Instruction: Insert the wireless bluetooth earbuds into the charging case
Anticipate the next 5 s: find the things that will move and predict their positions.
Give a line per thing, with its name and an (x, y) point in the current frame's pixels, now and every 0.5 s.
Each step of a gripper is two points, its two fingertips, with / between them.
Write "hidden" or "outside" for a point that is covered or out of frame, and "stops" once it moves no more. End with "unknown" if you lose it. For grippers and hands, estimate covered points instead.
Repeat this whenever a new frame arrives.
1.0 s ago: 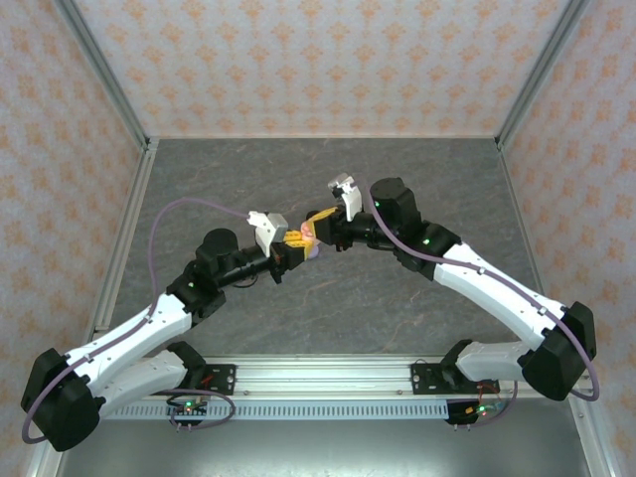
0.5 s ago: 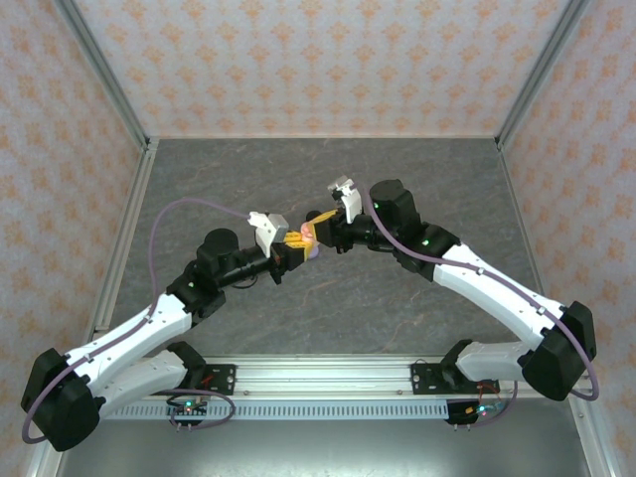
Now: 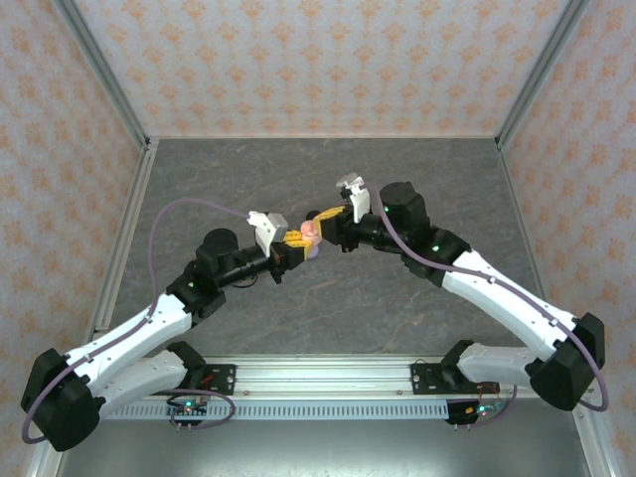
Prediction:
pink round charging case: (310, 233) (312, 232) (312, 231) (312, 231) (312, 231) (312, 230) (313, 227) (315, 221) (318, 215) (323, 212) (330, 217)
robot's left gripper: (308, 239)/(311, 242) (310, 239)/(312, 242) (310, 238)/(312, 242) (310, 237)/(313, 241) (310, 236)/(312, 239) (310, 237)/(313, 240) (310, 234)/(313, 237) (310, 223)/(313, 227) (317, 217)/(320, 220) (322, 218)/(325, 222) (328, 224)/(330, 228)
robot's right gripper: (316, 221)/(320, 218) (319, 216)/(322, 213) (313, 222)/(317, 219) (310, 225)/(313, 221) (309, 223)/(313, 220) (307, 227)/(314, 221) (322, 217)/(335, 208) (329, 196)/(346, 186) (316, 212)/(334, 199) (315, 225)/(334, 209) (315, 224)/(329, 207)

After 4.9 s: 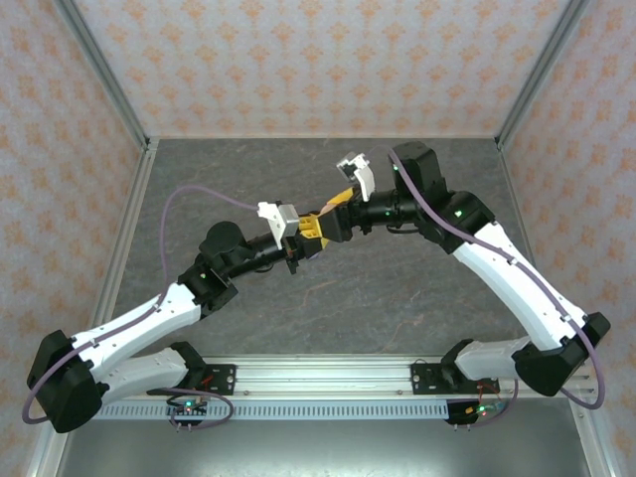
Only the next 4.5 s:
pink round charging case: (329, 216) (332, 225) (336, 232) (341, 240) (345, 247) stops
robot's left gripper: (328, 224)/(330, 228) (329, 228)/(332, 231) (339, 244)/(342, 246) (343, 249)/(350, 251) (324, 226)/(345, 233) (239, 212)/(275, 215) (193, 227)/(230, 224) (181, 236)/(217, 232) (191, 223)/(226, 221) (192, 220)/(227, 218)
robot's right gripper: (313, 223)/(328, 207) (334, 216)/(357, 199) (375, 222)/(413, 216) (374, 231)/(412, 228) (393, 220)/(431, 221) (439, 229)/(476, 239) (428, 225)/(463, 233) (434, 215)/(468, 224) stops

